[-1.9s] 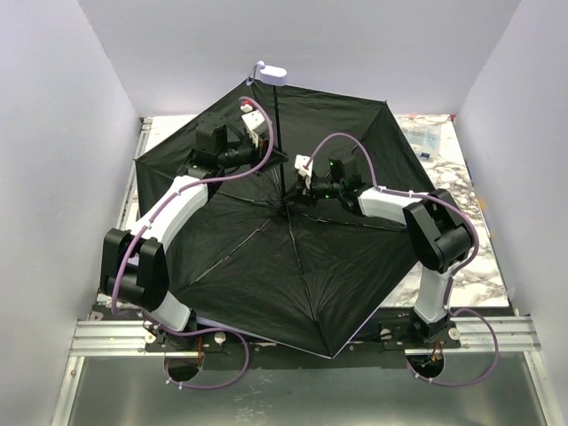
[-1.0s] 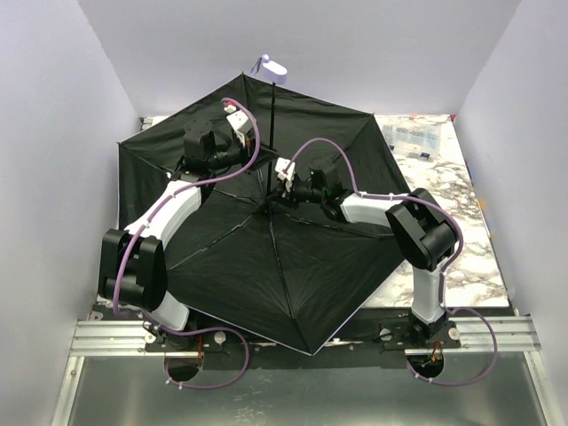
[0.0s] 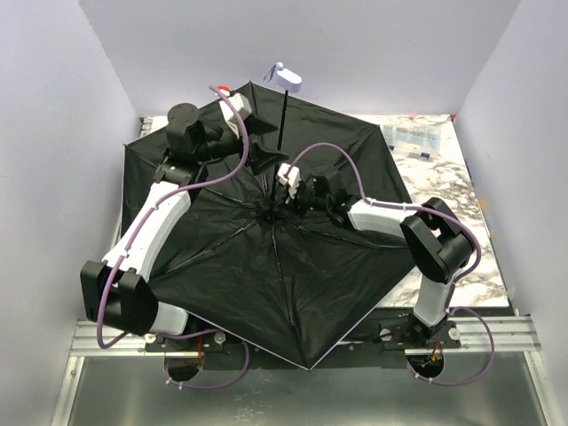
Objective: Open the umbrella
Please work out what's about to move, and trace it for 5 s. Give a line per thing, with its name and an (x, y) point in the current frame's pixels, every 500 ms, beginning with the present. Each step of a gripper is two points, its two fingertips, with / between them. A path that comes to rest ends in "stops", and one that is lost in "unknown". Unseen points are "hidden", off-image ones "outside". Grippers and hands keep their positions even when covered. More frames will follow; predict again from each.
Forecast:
lavender umbrella with black lining: (272, 212) (274, 213) (277, 214) (280, 211) (283, 210) (283, 210) (283, 210) (313, 205) (351, 167) (384, 151) (389, 167)
robot's left gripper: (277, 128)/(288, 152) (253, 130)/(258, 171) (279, 176)/(259, 198) (278, 166)/(273, 170) (286, 124)/(286, 124) (281, 173)/(256, 190) (297, 161)/(272, 175) (282, 150)/(281, 150) (288, 95)/(287, 96) (287, 105)/(286, 106) (297, 116)/(296, 117)
robot's right gripper: (277, 207)/(278, 206) (287, 220)/(289, 218) (291, 209)/(302, 194) (317, 193)/(333, 180) (358, 136)/(382, 124) (362, 145)/(387, 131) (367, 149)/(392, 135) (387, 142)/(417, 131) (419, 97)/(455, 82) (382, 145)/(405, 125) (379, 115)/(399, 93)

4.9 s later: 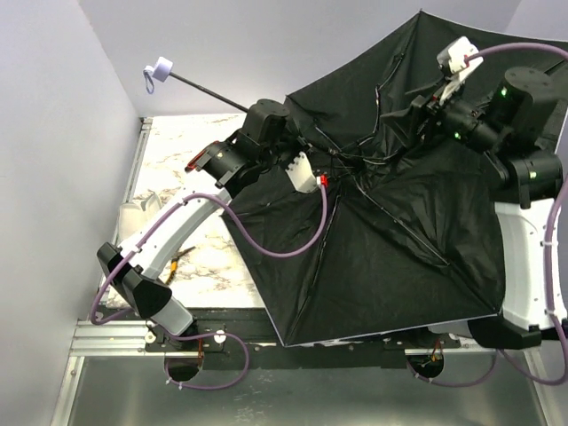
lavender umbrella with black lining: (386, 175) (401, 136) (410, 122) (417, 114) (426, 120) (413, 124) (420, 115) (419, 108) (407, 105) (398, 101) (400, 98)
robot's left gripper: (294, 121)/(293, 123) (298, 96)/(297, 97) (293, 79)/(293, 80) (297, 93)/(296, 94) (304, 99)/(304, 100) (288, 111)/(287, 112) (248, 102)/(249, 118) (235, 96)/(237, 108) (236, 125)/(240, 136) (241, 135)/(246, 147) (241, 139)/(246, 151)
robot's right gripper: (380, 116)/(401, 97) (350, 146)/(367, 120) (342, 121)/(357, 96) (344, 126)/(352, 103) (335, 119)/(340, 101) (333, 119)/(335, 110) (352, 104)/(354, 97) (366, 100)/(367, 96) (368, 89)/(369, 85) (368, 86)/(369, 82) (376, 82)/(377, 78)

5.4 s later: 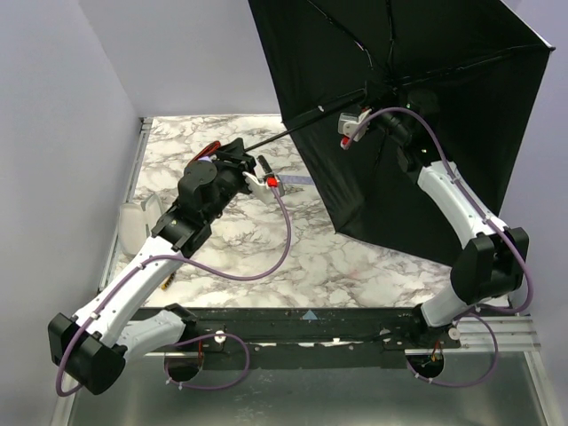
lavender umbrella with black lining: (394, 99) (410, 103) (418, 109) (423, 113) (424, 115) (438, 118) (450, 130) (416, 164) (414, 185) (420, 192) (419, 193)
robot's left gripper: (237, 143)/(242, 154) (246, 142)/(250, 154) (253, 142)/(260, 153) (264, 144)/(274, 154) (268, 150)/(278, 159) (274, 168)/(282, 177) (276, 163)/(296, 192) (239, 163)/(264, 183) (199, 174)/(227, 186) (195, 185)/(223, 197) (178, 201)/(207, 216)
robot's right gripper: (372, 84)/(373, 80) (380, 92)/(381, 85) (380, 113)/(387, 86) (342, 152)/(363, 121) (334, 127)/(356, 134) (348, 113)/(348, 113) (398, 131)/(398, 132) (376, 169)/(396, 177) (360, 206)/(389, 193) (373, 248)/(392, 219) (381, 259)/(399, 230)

